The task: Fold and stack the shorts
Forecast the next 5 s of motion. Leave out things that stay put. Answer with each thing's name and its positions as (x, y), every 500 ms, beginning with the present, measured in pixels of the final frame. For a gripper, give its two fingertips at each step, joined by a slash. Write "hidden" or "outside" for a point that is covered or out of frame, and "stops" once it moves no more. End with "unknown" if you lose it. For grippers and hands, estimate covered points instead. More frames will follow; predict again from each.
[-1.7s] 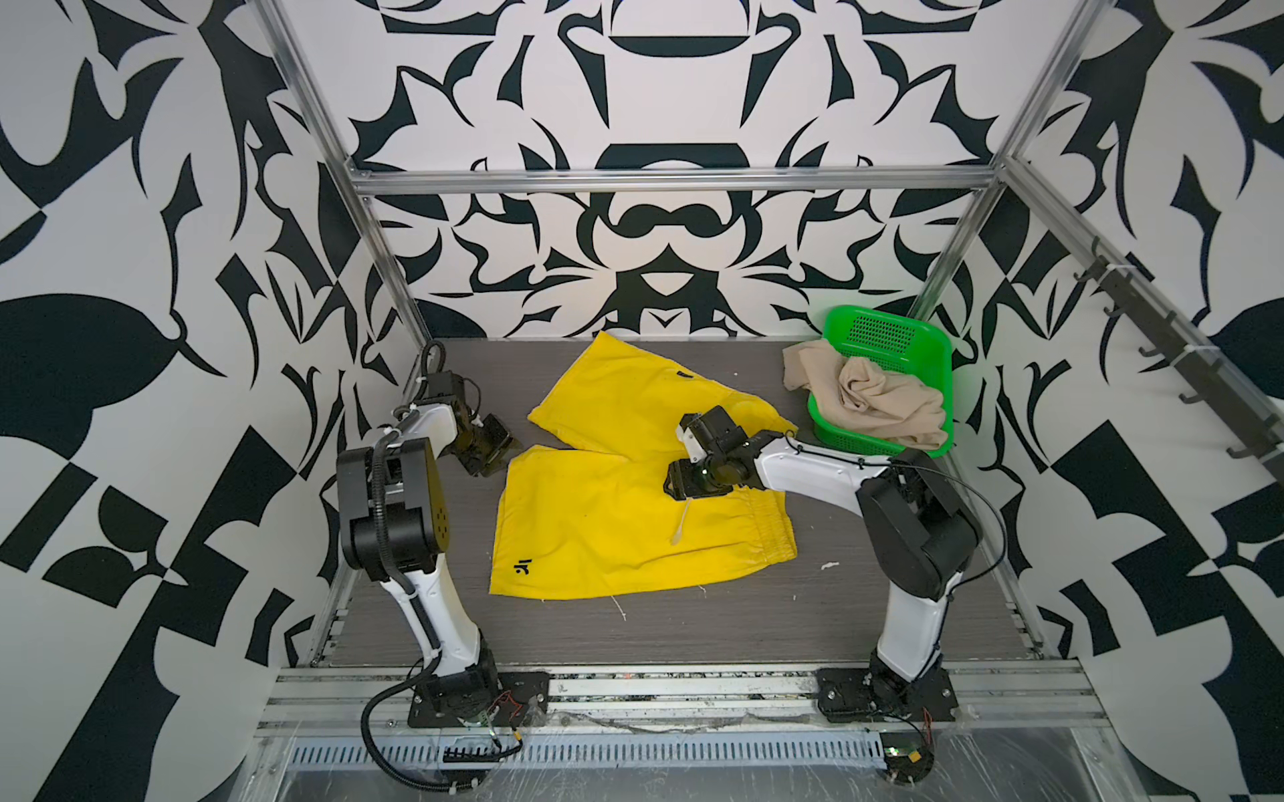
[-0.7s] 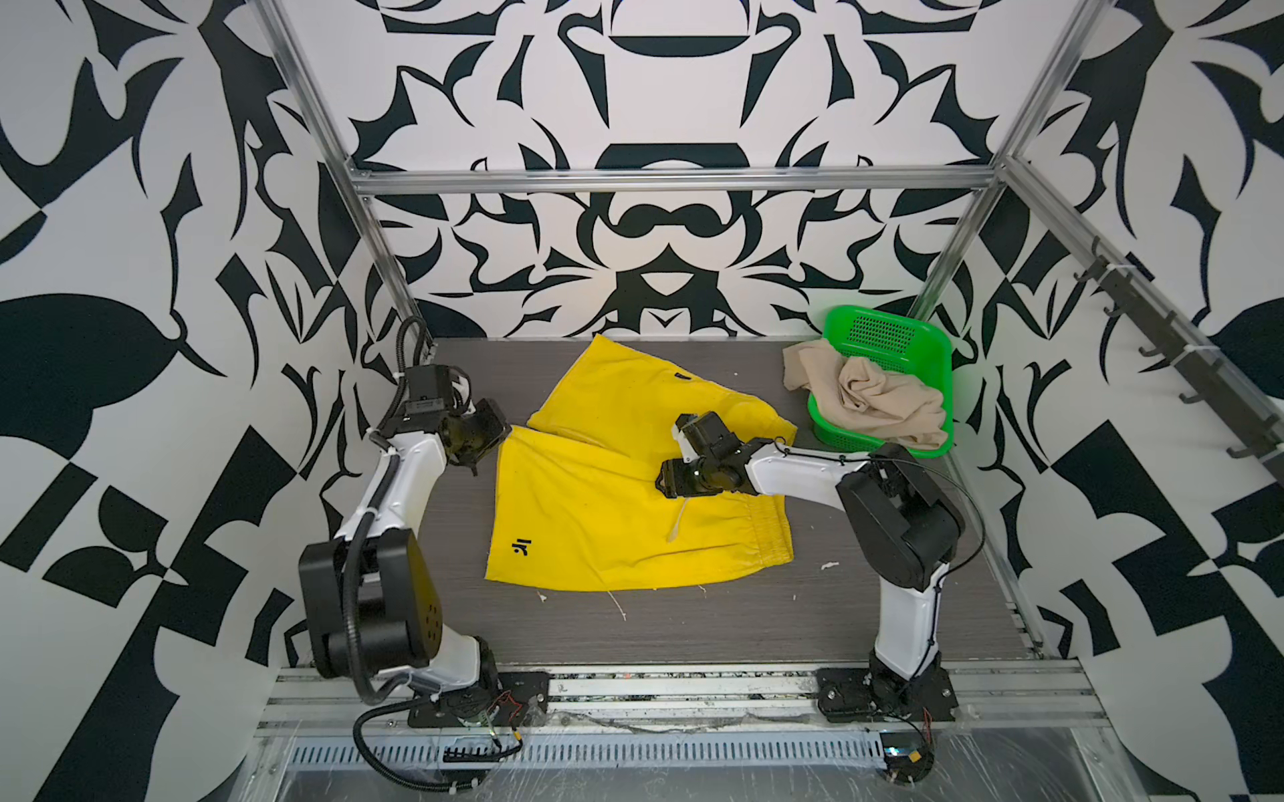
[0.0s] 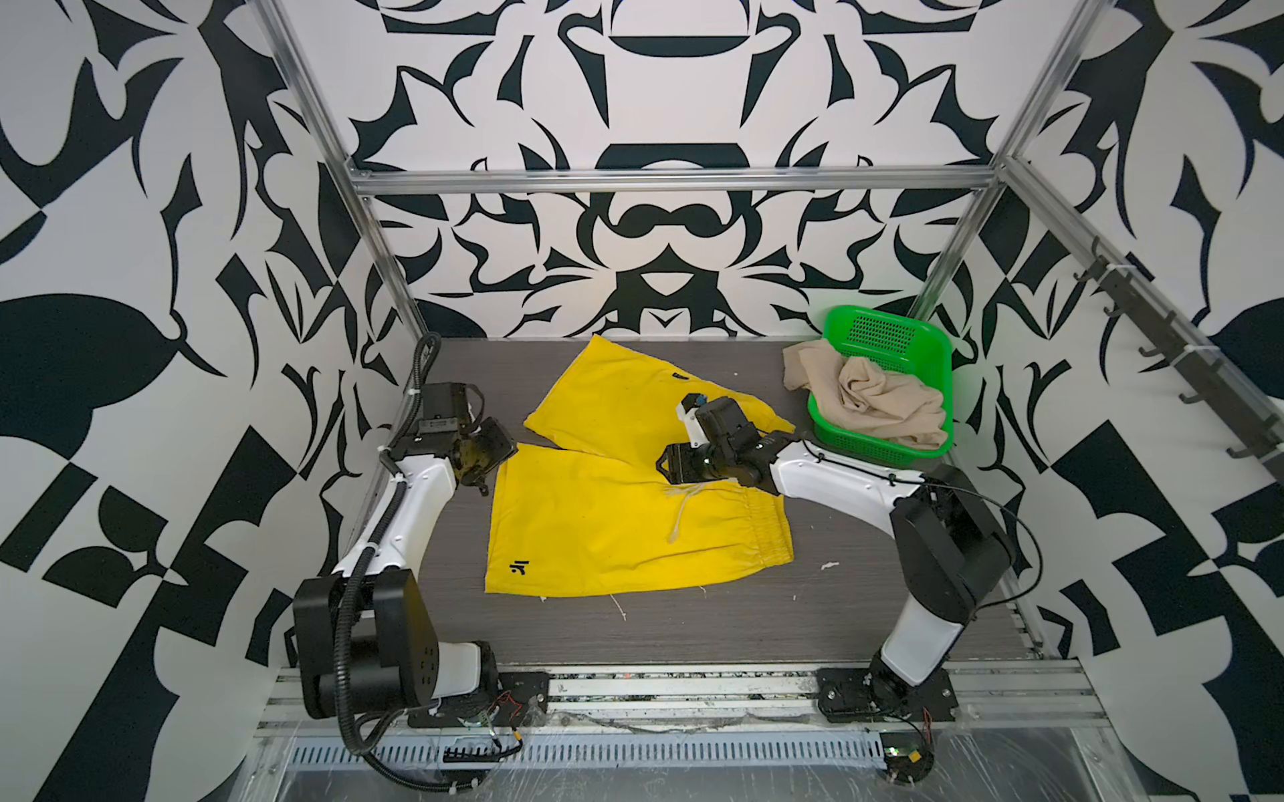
robot's left gripper: (497, 456)/(514, 442) (503, 464)/(522, 450) (498, 445)/(514, 431) (509, 453)/(521, 442) (512, 439)/(512, 438) (497, 425)/(509, 415) (492, 420)/(512, 406) (517, 514)/(535, 498) (516, 514)/(534, 497) (499, 519)/(518, 499) (465, 549)/(478, 524)
robot's right gripper: (657, 467)/(682, 465) (658, 481)/(682, 477) (660, 477)/(684, 475) (659, 476)/(683, 473) (660, 476)/(684, 474) (659, 470)/(684, 470) (724, 439)/(749, 445) (758, 537)/(784, 554) (729, 544)/(753, 561) (739, 546)/(743, 548) (742, 542)/(745, 545)

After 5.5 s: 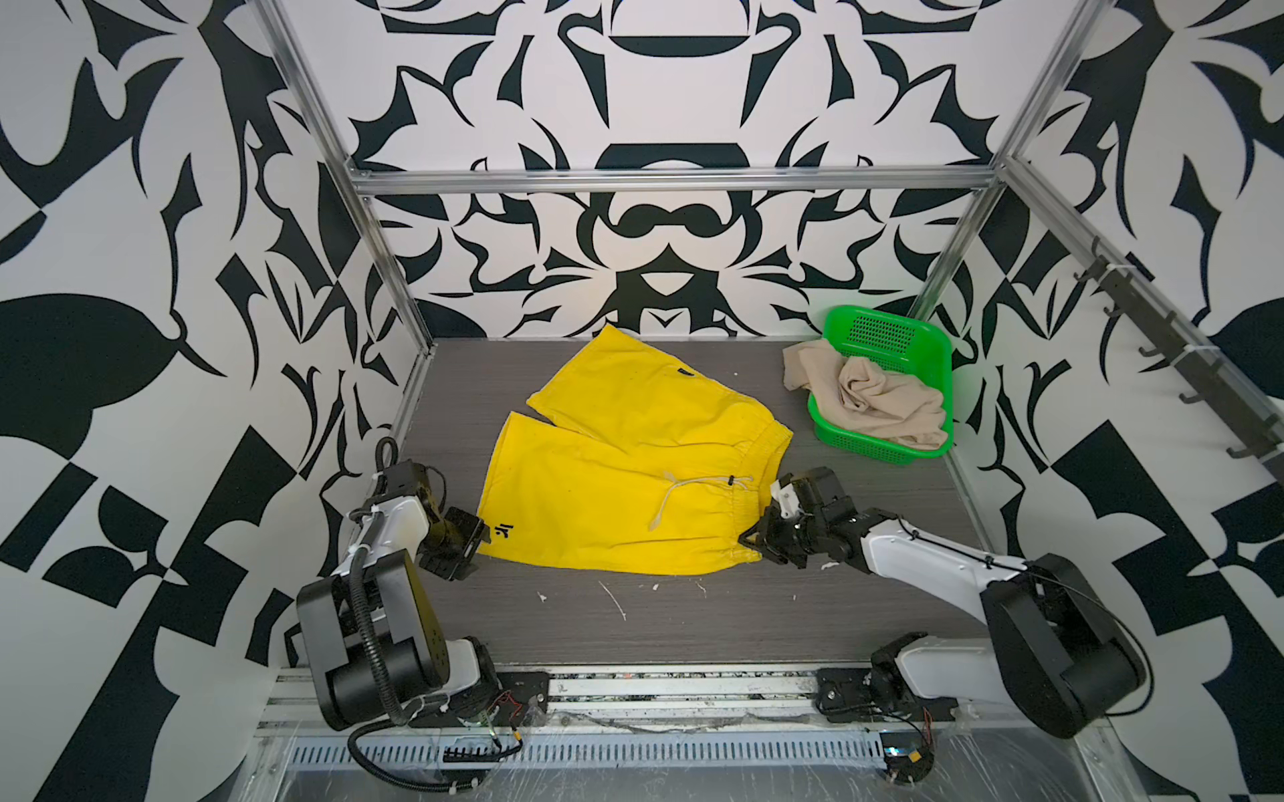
yellow shorts: (626, 463) (626, 463) (630, 473) (636, 488) (617, 480) (622, 481) (622, 477) (620, 465) (625, 454) (632, 444) (642, 439)
robot's left gripper: (475, 567)/(488, 542) (475, 555)/(484, 538) (464, 533)/(465, 532) (442, 549)/(443, 547) (429, 563)/(430, 561) (419, 560)/(420, 558) (422, 483)/(423, 482) (470, 404)/(472, 403) (507, 356)/(508, 355) (531, 339)/(532, 339) (576, 335)/(577, 335)
robot's right gripper: (740, 541)/(744, 544) (740, 542)/(744, 545) (736, 541)/(740, 543) (741, 581)/(745, 583) (729, 549)/(732, 551) (732, 558)/(734, 559) (730, 564)/(732, 566) (737, 546)/(738, 548) (741, 530)/(742, 532) (745, 517)/(746, 519) (747, 506)/(748, 508)

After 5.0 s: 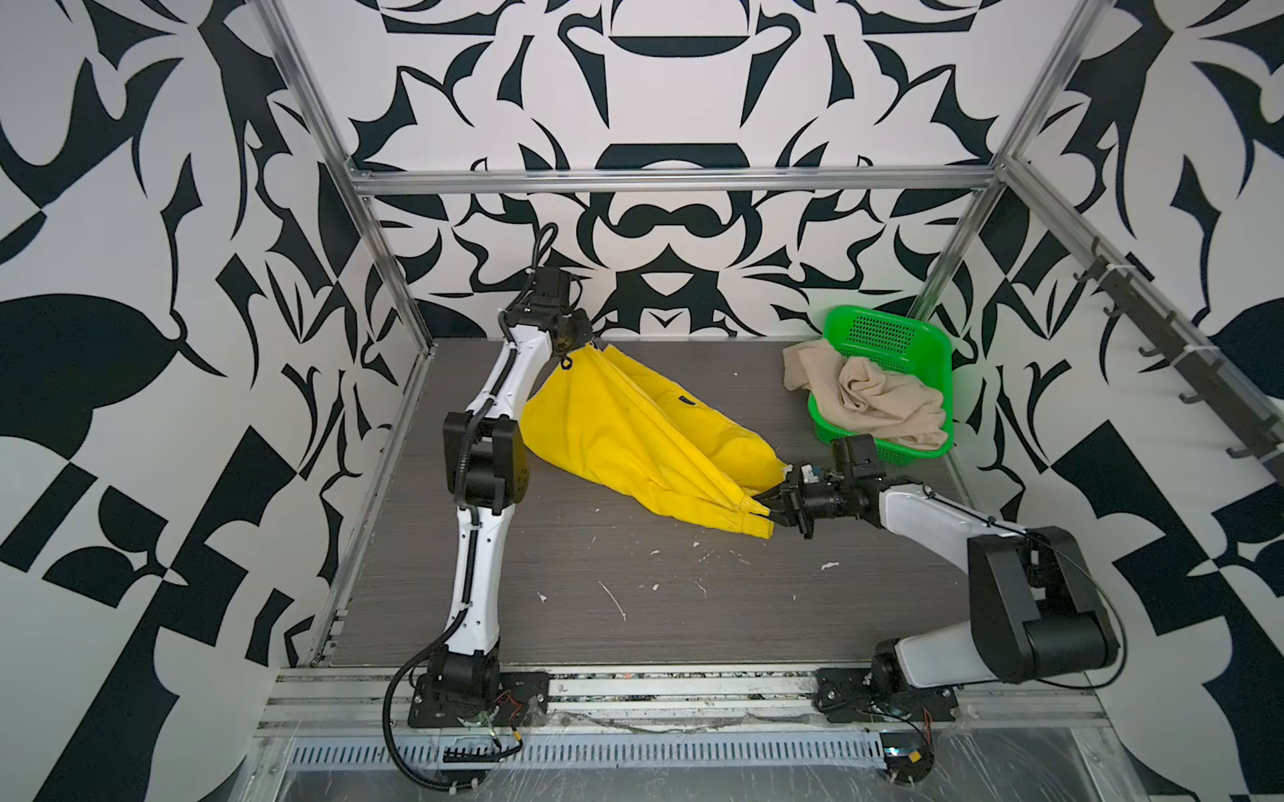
yellow shorts: (642, 439) (656, 435) (658, 434) (648, 436) (633, 466) (629, 474) stops
robot's left gripper: (576, 335)/(577, 335) (596, 352)/(598, 351) (590, 346)/(592, 346) (496, 377)/(498, 376) (434, 458)/(435, 456) (442, 409)/(444, 408) (512, 352)/(514, 351) (544, 351)/(546, 351) (568, 353)/(590, 347) (541, 399)/(568, 391) (539, 473)/(562, 461)
robot's right gripper: (747, 506)/(748, 508) (753, 497)/(753, 499) (758, 489)/(758, 491) (757, 488)/(758, 490) (750, 547)/(751, 549) (751, 546)/(752, 548) (757, 536)/(758, 539) (762, 533)/(763, 536) (782, 512)/(789, 550) (773, 469)/(794, 499) (649, 508)/(683, 513)

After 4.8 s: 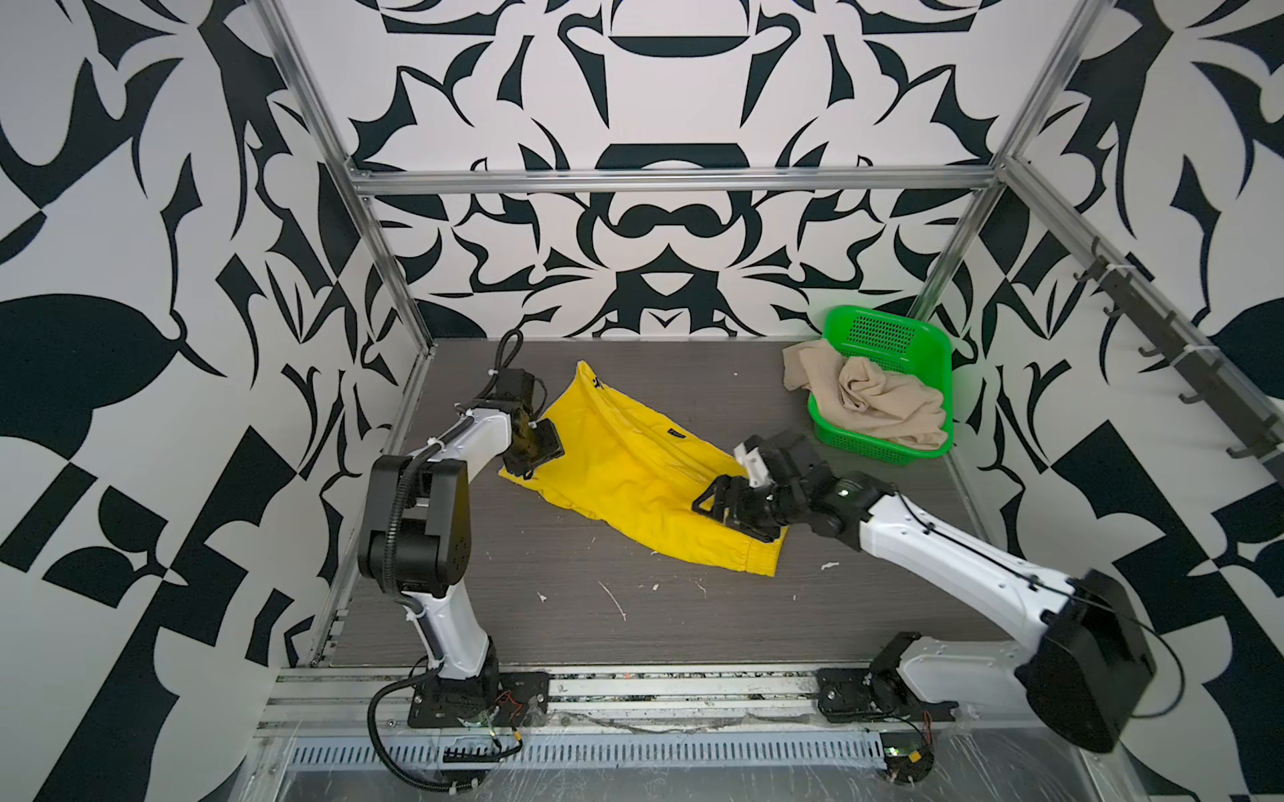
robot's left gripper: (538, 463)/(561, 451) (536, 476)/(559, 464) (531, 483)/(554, 470) (538, 439)/(560, 425) (531, 486)/(552, 471) (525, 488)/(547, 471) (583, 405)/(603, 396) (595, 398)/(612, 388) (574, 392)/(590, 380) (558, 429)/(576, 415) (534, 522)/(553, 504)
robot's right gripper: (693, 507)/(725, 521) (630, 497)/(663, 501) (699, 444)/(728, 460) (684, 447)/(714, 458) (729, 477)/(755, 497) (720, 457)/(746, 472) (689, 502)/(719, 510) (694, 519)/(724, 527) (702, 533)/(732, 540) (708, 460)/(735, 471) (696, 475)/(725, 485)

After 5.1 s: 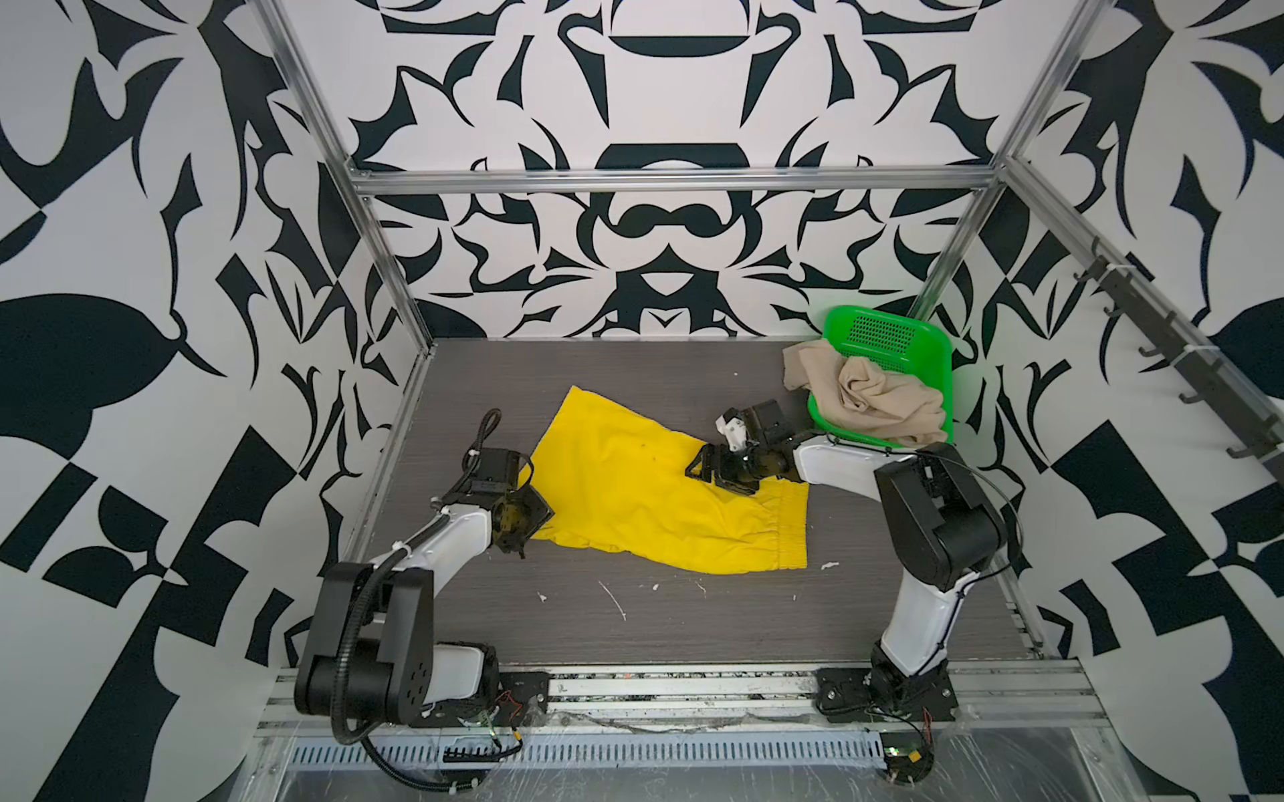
yellow shorts: (648, 489) (630, 495) (630, 495) (630, 495) (630, 495) (631, 494) (625, 499) (629, 499) (638, 497) (646, 495) (678, 489)
robot's left gripper: (529, 530)/(547, 511) (501, 512)/(521, 492) (594, 447)/(619, 447) (746, 498)/(759, 526) (763, 528)/(770, 557) (766, 532)/(768, 539) (758, 528)/(760, 533) (766, 528)/(768, 534) (738, 479)/(752, 499) (679, 484)/(696, 494) (713, 474)/(731, 485)
robot's right gripper: (686, 474)/(714, 483) (660, 463)/(695, 472) (780, 440)/(811, 464) (819, 471)/(843, 507) (816, 479)/(839, 516) (809, 487)/(827, 527) (778, 502)/(790, 548) (758, 492)/(766, 528) (764, 494)/(766, 497) (763, 468)/(766, 471) (767, 427)/(770, 429)

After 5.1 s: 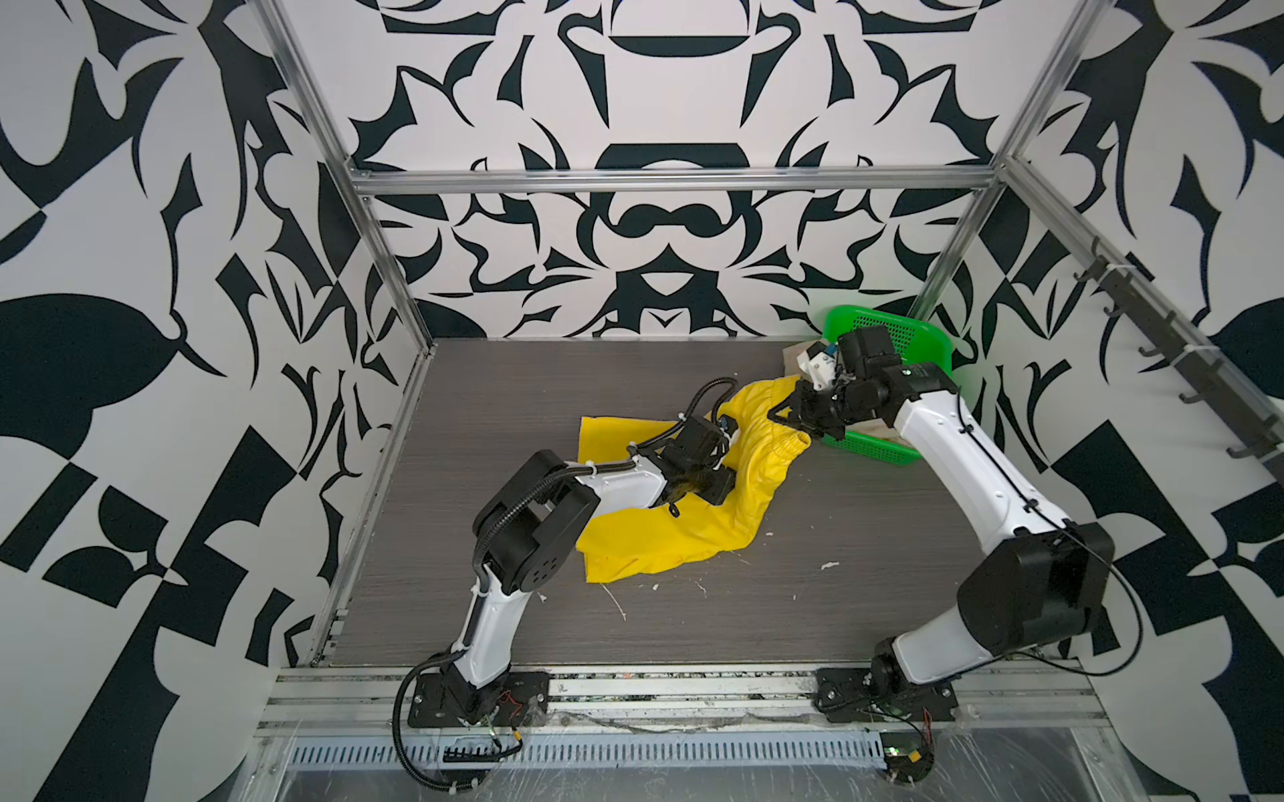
yellow shorts: (684, 487) (692, 471) (678, 470) (669, 473) (665, 479) (659, 479) (654, 477) (655, 477) (642, 477) (622, 478) (607, 475)
robot's left gripper: (715, 472)/(734, 482) (616, 452)/(638, 448) (585, 498)/(603, 486) (602, 488)/(612, 481) (602, 489)/(612, 481) (562, 491)/(586, 473) (548, 493)/(575, 469) (566, 504)/(591, 482) (571, 490)/(594, 475) (560, 450)/(595, 439) (579, 478)/(616, 477)
robot's right gripper: (771, 421)/(774, 422) (759, 406)/(762, 406) (735, 399)/(738, 399) (695, 414)/(699, 412) (643, 444)/(647, 443) (592, 461)/(620, 453) (650, 419)/(681, 419) (710, 463)/(737, 469) (703, 488)/(720, 492) (676, 493)/(701, 498) (706, 484)/(734, 490)

